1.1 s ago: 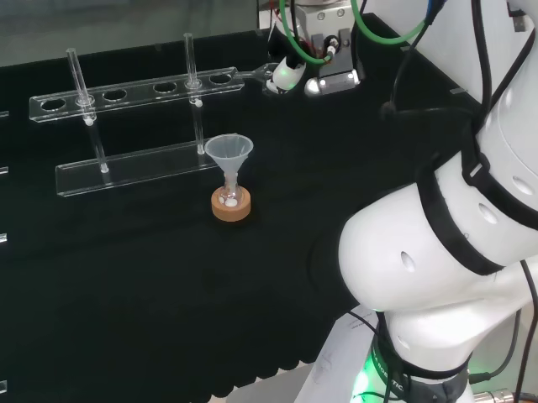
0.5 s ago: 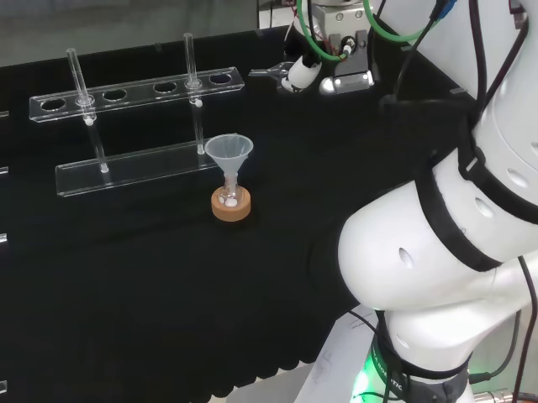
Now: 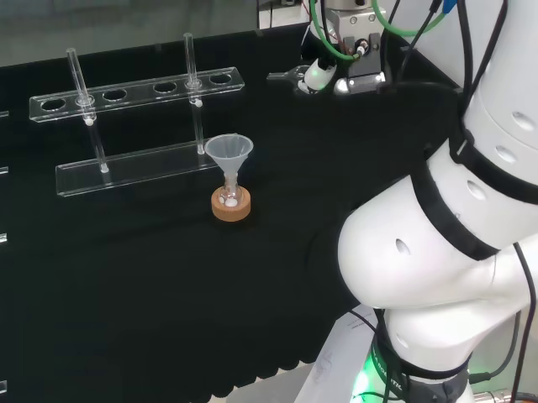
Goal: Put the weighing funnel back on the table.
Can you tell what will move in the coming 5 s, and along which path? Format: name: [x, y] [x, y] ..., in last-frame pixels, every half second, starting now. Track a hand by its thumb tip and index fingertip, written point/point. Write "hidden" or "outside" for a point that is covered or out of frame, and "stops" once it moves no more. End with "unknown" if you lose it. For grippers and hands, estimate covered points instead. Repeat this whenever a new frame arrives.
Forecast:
clear glass weighing funnel: [292, 76] [303, 82] [310, 89] [312, 106] [311, 118] [308, 126] [303, 131] [300, 134] [297, 136] [293, 138] [292, 139]
five-fingered robot hand: [302, 88]/[307, 66] [312, 93]/[317, 73] [319, 99]/[324, 80] [320, 115]/[324, 97] [318, 125]/[323, 109] [314, 132]/[319, 117] [309, 137]/[314, 122] [306, 140]/[311, 125] [304, 141]/[308, 127] [300, 144]/[303, 128] [293, 149]/[294, 124]

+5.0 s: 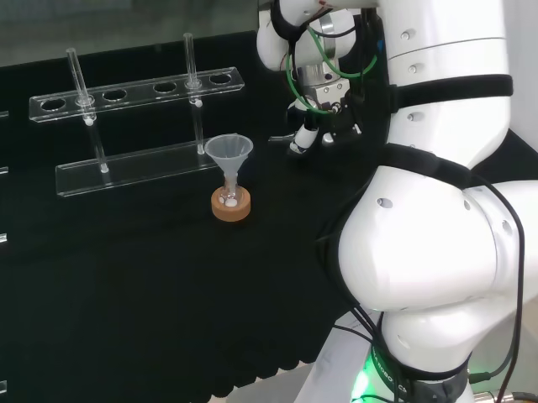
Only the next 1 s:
five-fingered robot hand: [293, 149]/[294, 124] [291, 140]/[292, 109] [291, 127]/[294, 92]

